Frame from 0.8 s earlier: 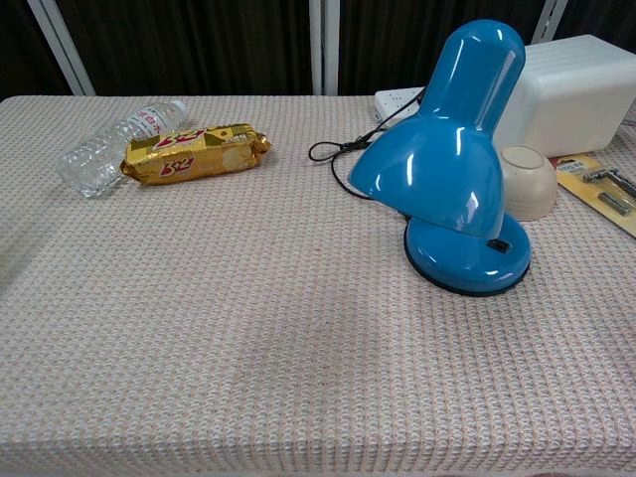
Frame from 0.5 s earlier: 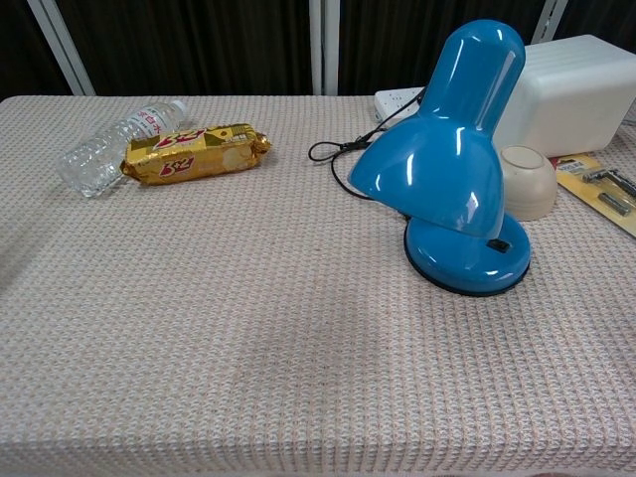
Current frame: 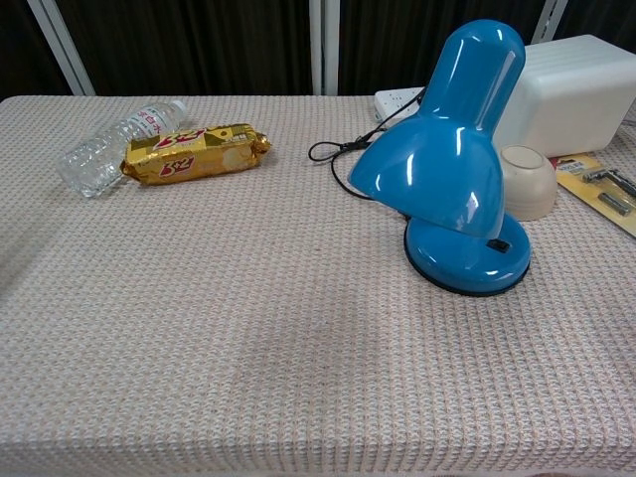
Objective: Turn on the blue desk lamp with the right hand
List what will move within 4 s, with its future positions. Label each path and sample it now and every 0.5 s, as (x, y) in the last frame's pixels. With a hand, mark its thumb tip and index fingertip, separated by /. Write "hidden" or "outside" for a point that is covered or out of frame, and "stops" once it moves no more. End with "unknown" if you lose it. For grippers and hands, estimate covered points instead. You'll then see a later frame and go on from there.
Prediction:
right robot hand: outside outside outside (632, 238)/(566, 187) (611, 264)/(530, 219) (583, 275)/(502, 236) (577, 282)/(494, 245) (581, 285)/(497, 246) (585, 284)/(504, 247)

